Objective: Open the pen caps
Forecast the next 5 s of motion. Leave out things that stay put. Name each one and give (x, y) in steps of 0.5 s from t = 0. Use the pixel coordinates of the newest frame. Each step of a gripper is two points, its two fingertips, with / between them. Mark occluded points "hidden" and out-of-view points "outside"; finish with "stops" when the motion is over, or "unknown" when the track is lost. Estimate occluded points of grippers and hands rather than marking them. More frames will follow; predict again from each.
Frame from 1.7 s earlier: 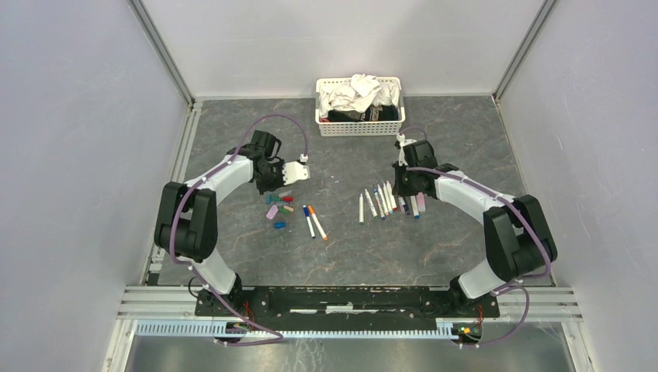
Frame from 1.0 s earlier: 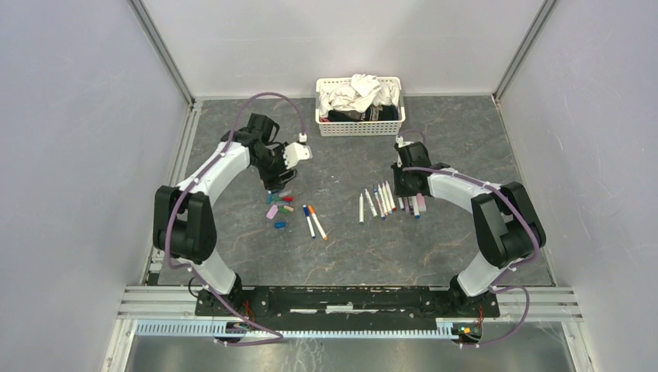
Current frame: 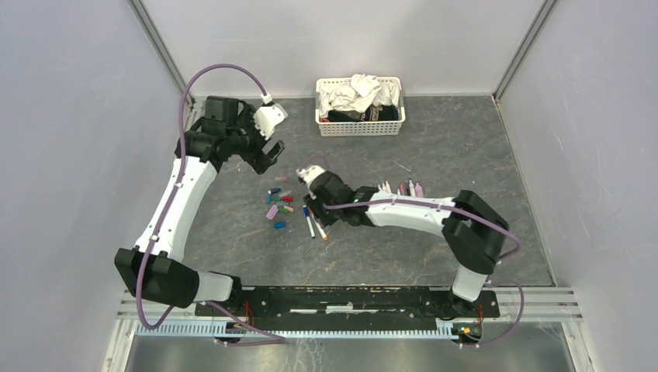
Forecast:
white pen with blue tip: (309, 224) (309, 224) (309, 226) (307, 228) (305, 231) (305, 233) (306, 230) (330, 236) (362, 215) (382, 199) (382, 199)
blue pen cap: (305, 211) hidden hidden hidden (291, 223) (291, 226) (292, 224) hidden hidden hidden (282, 201)
robot's left gripper: (256, 137)/(275, 160) (245, 144)/(266, 164) (253, 151)/(269, 172) (264, 189)/(267, 215) (290, 204)/(283, 232) (291, 224)/(290, 229) (291, 225)/(291, 227) (283, 202)/(282, 203) (282, 195)/(282, 196) (284, 191)/(285, 203) (285, 171)/(290, 189)
robot's right gripper: (316, 217)/(324, 212) (304, 228)/(311, 222) (310, 223)/(311, 222) (321, 213)/(321, 213) (305, 231)/(306, 230) (303, 232)/(303, 232) (295, 233)/(296, 232) (320, 237)/(320, 237) (366, 204)/(366, 204) (386, 194)/(386, 194) (390, 191)/(394, 190)

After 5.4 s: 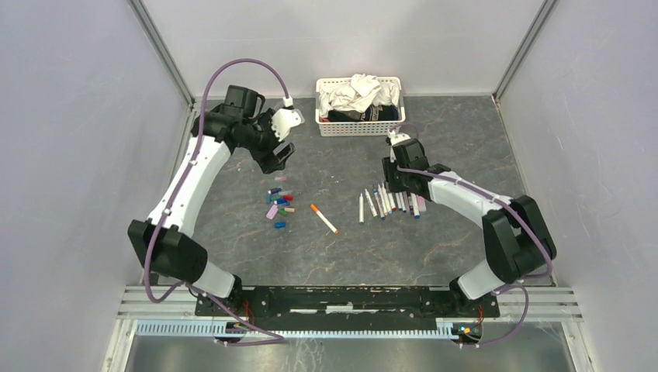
white pen with orange tip: (326, 221) (326, 221) (326, 221) (325, 222) (316, 229) (316, 232) (316, 231) (321, 230) (351, 232) (374, 208) (386, 202)
orange pen cap: (315, 209) hidden hidden (309, 212) (295, 218) hidden hidden hidden hidden hidden hidden
robot's left gripper: (272, 144)/(284, 167) (256, 153)/(273, 174) (261, 170)/(276, 191) (272, 179)/(279, 206) (291, 204)/(288, 233) (297, 220)/(295, 231) (295, 227)/(295, 228) (296, 224)/(296, 225) (277, 200)/(277, 201) (290, 209)/(290, 210) (295, 204)/(296, 209)
robot's right gripper: (385, 186)/(394, 184) (328, 216)/(340, 205) (330, 221)/(333, 217) (328, 220)/(328, 220) (317, 229)/(317, 229) (316, 231)/(316, 231) (311, 232)/(312, 229) (298, 233)/(299, 232) (345, 261)/(345, 261) (359, 198)/(361, 197) (373, 187)/(375, 187)

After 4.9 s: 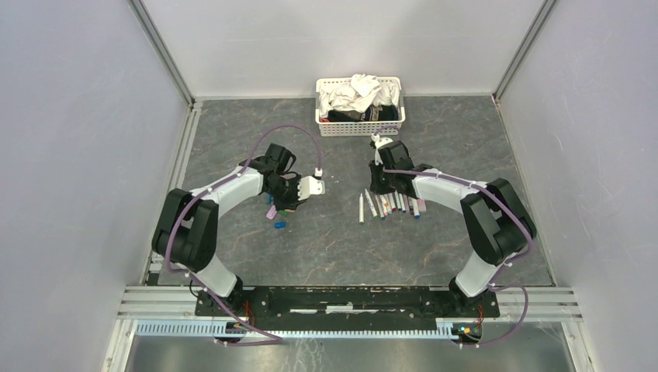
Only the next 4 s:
robot's left gripper: (295, 204)/(295, 208) (296, 202)/(296, 210) (296, 162)/(304, 187) (270, 148)/(287, 170) (248, 173)/(271, 182) (250, 180)/(274, 188) (249, 177)/(274, 186) (245, 175)/(270, 180) (244, 174)/(270, 179)
robot's right gripper: (372, 188)/(375, 187) (377, 188)/(381, 187) (379, 186)/(384, 185) (385, 177)/(404, 174) (434, 181)/(465, 184) (458, 196)/(488, 204) (459, 181)/(489, 190) (451, 178)/(482, 182) (450, 178)/(481, 182)

